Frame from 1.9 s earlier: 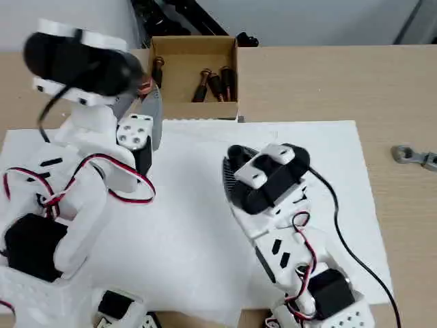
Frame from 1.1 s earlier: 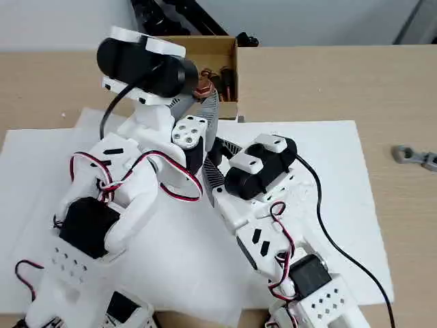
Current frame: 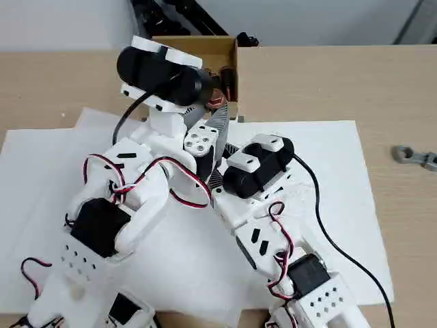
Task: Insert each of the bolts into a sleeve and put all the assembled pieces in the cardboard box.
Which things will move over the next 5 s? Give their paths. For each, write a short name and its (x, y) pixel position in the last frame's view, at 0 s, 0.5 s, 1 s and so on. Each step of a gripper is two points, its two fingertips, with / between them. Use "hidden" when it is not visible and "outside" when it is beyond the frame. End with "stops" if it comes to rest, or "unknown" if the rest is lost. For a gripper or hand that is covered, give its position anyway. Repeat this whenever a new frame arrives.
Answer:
copper bolt: (216, 103) (215, 105) (211, 110) (203, 109) (199, 107) (208, 112) (210, 117) (204, 114) (203, 109) (203, 103) (203, 101)
left gripper: (208, 105)/(226, 104) (207, 107)/(225, 105) (204, 111)/(222, 110) (196, 108)/(215, 108) (192, 106)/(210, 106) (202, 112)/(221, 113) (204, 116)/(222, 117) (197, 111)/(215, 114) (195, 106)/(214, 110) (195, 101)/(214, 105) (195, 99)/(214, 104)

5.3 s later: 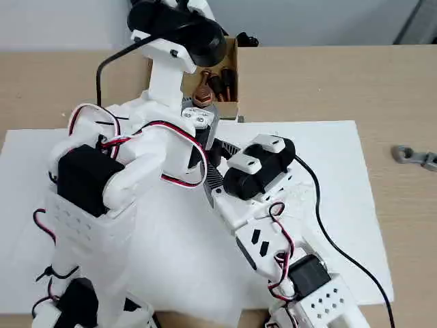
copper bolt: (203, 103) (212, 106) (209, 106) (209, 106) (214, 106) (218, 109) (214, 106) (216, 108) (212, 111) stops
left gripper: (195, 102)/(214, 107) (202, 105)/(222, 110) (200, 104)/(220, 110) (200, 104)/(220, 109) (204, 104)/(225, 110) (209, 106)/(229, 112) (205, 104)/(225, 109) (207, 106)/(226, 112) (203, 109)/(222, 115) stops

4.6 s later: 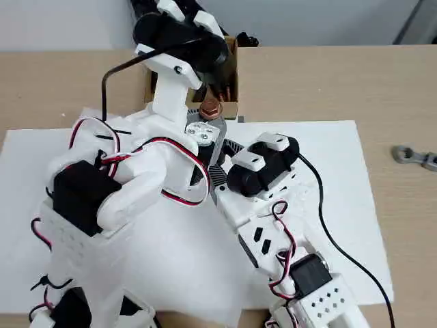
copper bolt: (210, 115) (213, 113) (217, 110) (220, 106) (217, 105) (211, 106) (215, 109) (214, 110) (214, 106) (217, 107) (218, 112)
left gripper: (201, 112)/(221, 117) (204, 110)/(224, 115) (207, 108)/(227, 114) (211, 103)/(232, 108) (207, 103)/(228, 108) (202, 105)/(222, 111) (206, 108)/(226, 113) (205, 107)/(225, 113) (205, 103)/(225, 109) (208, 104)/(228, 111) (209, 109)/(229, 116)

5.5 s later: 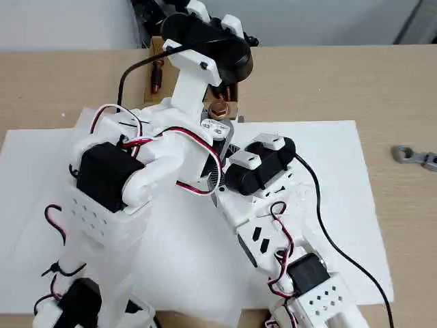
copper bolt: (219, 117) (220, 123) (221, 129) (223, 135) (224, 139) (223, 144) (223, 145) hidden hidden hidden hidden
left gripper: (210, 114)/(229, 122) (212, 121)/(230, 128) (213, 128)/(231, 135) (214, 135)/(231, 141) (214, 132)/(236, 143) (201, 127)/(237, 146) (164, 130)/(198, 146) (115, 144)/(124, 146) (109, 178)/(117, 178) stops
right gripper: (208, 158)/(223, 143) (210, 157)/(225, 142) (211, 156)/(226, 142) (212, 156)/(227, 141) (214, 155)/(229, 140) (213, 156)/(228, 141) (207, 144)/(222, 131) (193, 115)/(207, 107) (184, 87)/(197, 80) (189, 76)/(203, 70) (188, 69)/(208, 63)

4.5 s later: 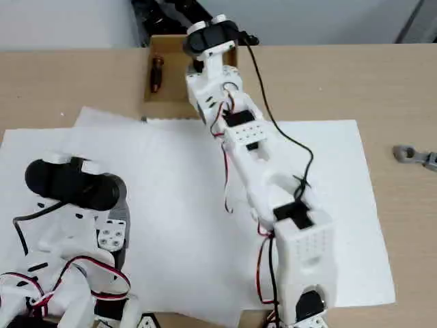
left gripper: (111, 176)/(119, 177) (111, 176)/(119, 177) (111, 176)/(119, 178) (130, 178)/(137, 178) (121, 188)/(128, 189) (116, 195)/(124, 197) (117, 199)/(124, 201) (118, 202)/(126, 204) stops
right gripper: (189, 76)/(203, 70) (188, 69)/(208, 63) (188, 63)/(213, 55) (221, 69)/(243, 62) (283, 115)/(303, 110) (290, 185)/(303, 181) (281, 208)/(291, 205) (272, 219)/(280, 216) stops

